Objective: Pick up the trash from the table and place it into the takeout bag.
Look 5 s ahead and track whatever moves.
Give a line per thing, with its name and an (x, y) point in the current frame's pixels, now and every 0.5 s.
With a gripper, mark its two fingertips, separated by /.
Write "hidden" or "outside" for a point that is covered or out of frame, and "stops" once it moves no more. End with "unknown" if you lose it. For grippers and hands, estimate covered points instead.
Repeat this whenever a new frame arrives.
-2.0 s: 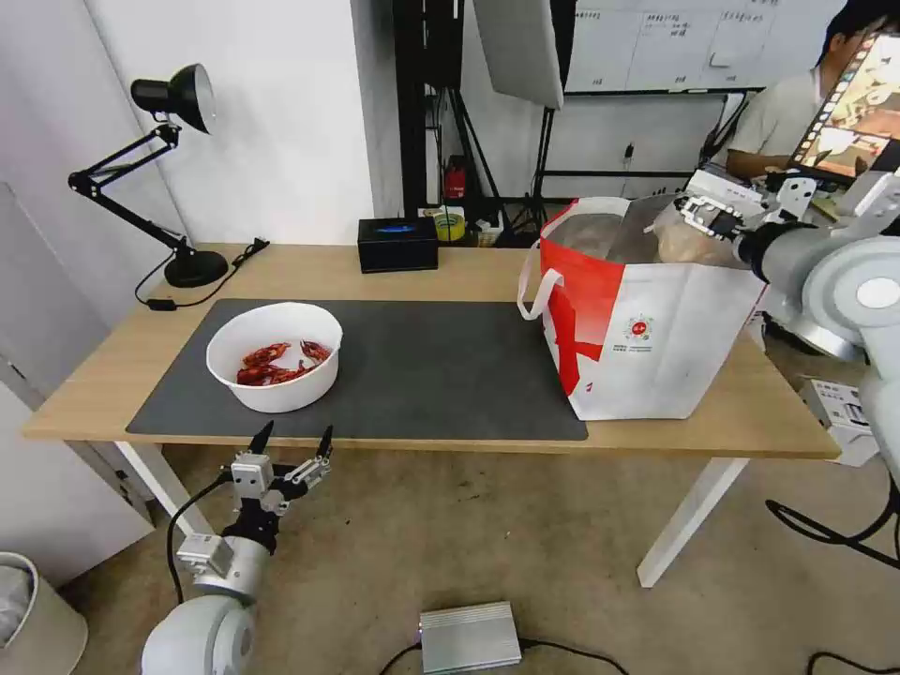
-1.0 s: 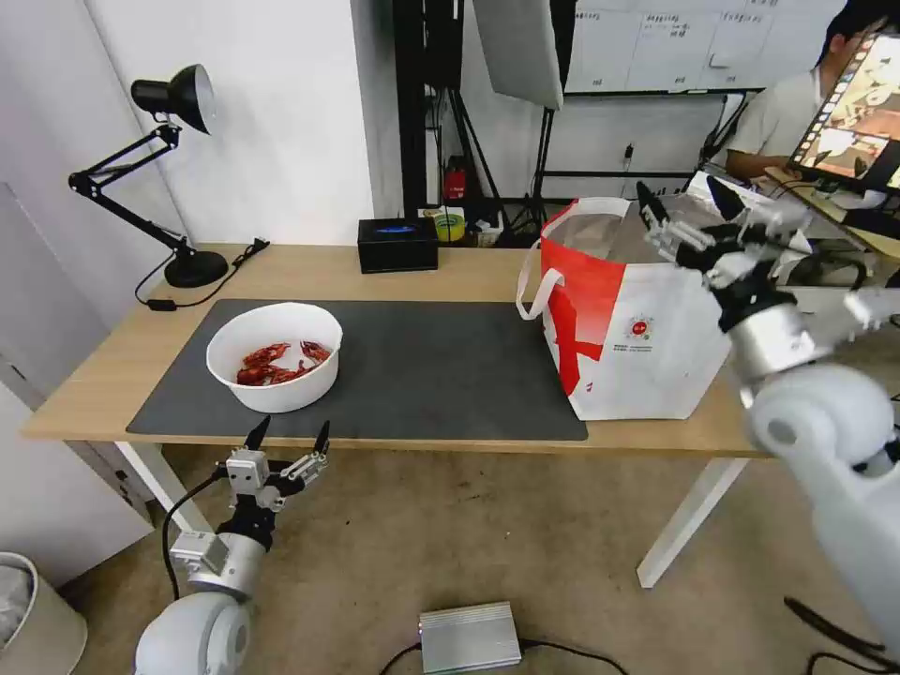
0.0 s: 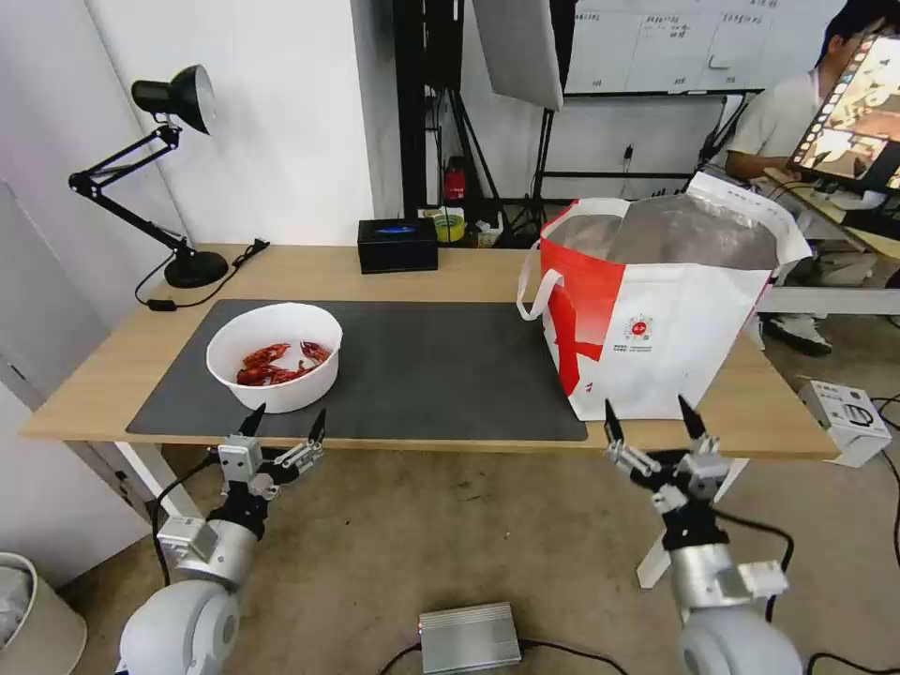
white plastic bowl of crayfish: (274, 356) (274, 356) (274, 356) (274, 356) (274, 356) (274, 356) (274, 356) (276, 359) (287, 371) (317, 366) (374, 349)
robot's left gripper: (262, 408)/(325, 413) (260, 402)/(323, 406) (250, 383)/(313, 386) (214, 324)/(280, 324) (210, 319)/(265, 320) (209, 317)/(259, 319) (211, 336)/(260, 338) (230, 339)/(260, 340) (252, 341)/(253, 341) (270, 333)/(270, 333) (328, 300)/(328, 300)
robot's right gripper: (682, 389)/(611, 395) (653, 421)/(584, 424) stops

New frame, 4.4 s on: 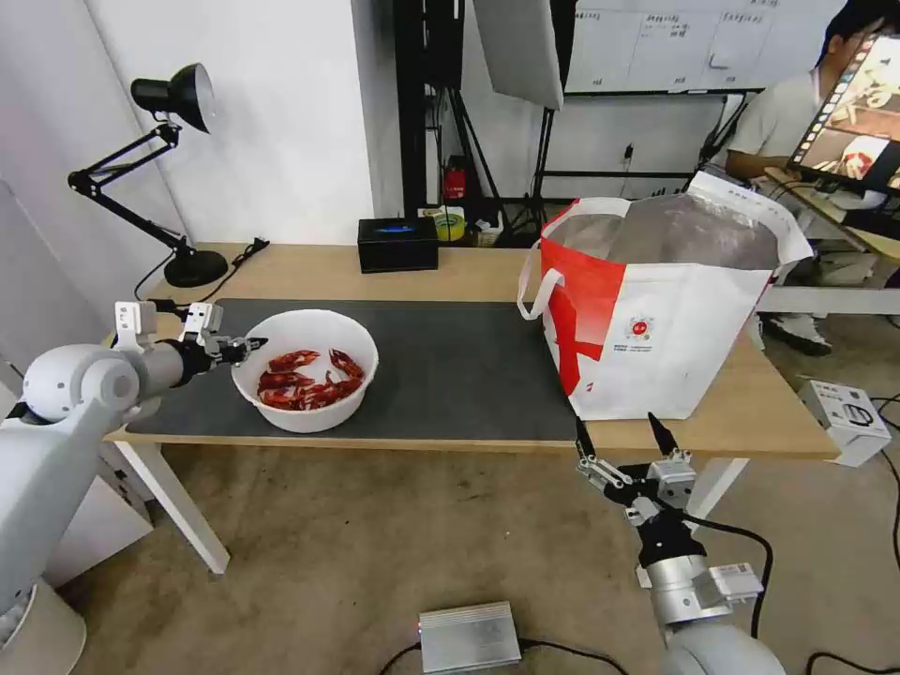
white plastic bowl of crayfish: (305, 370) (362, 352) (435, 328) (531, 294) (638, 260) (711, 215) (731, 188) (699, 193) (671, 205) (653, 231) hidden
robot's left gripper: (265, 337)/(265, 337) (309, 308)/(309, 308) (410, 276)/(410, 276) (487, 226)/(487, 226) (580, 193)/(580, 193) (643, 153)/(643, 153) (660, 135)/(661, 134) (608, 131)/(608, 131) (596, 182)/(596, 182) (588, 185)/(611, 182) (574, 183)/(634, 183)

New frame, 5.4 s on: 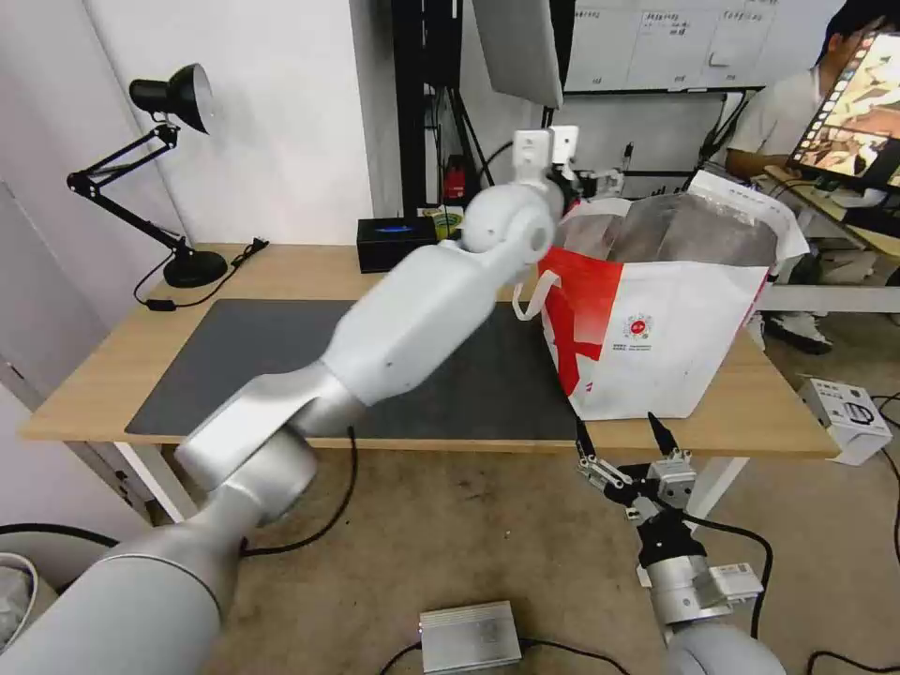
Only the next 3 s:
robot's left gripper: (551, 164)/(616, 166) (431, 192)/(484, 211) (344, 249)/(400, 265) (304, 312)/(364, 321) (267, 378)/(334, 386) (257, 403)/(325, 409) (260, 404)/(328, 410)

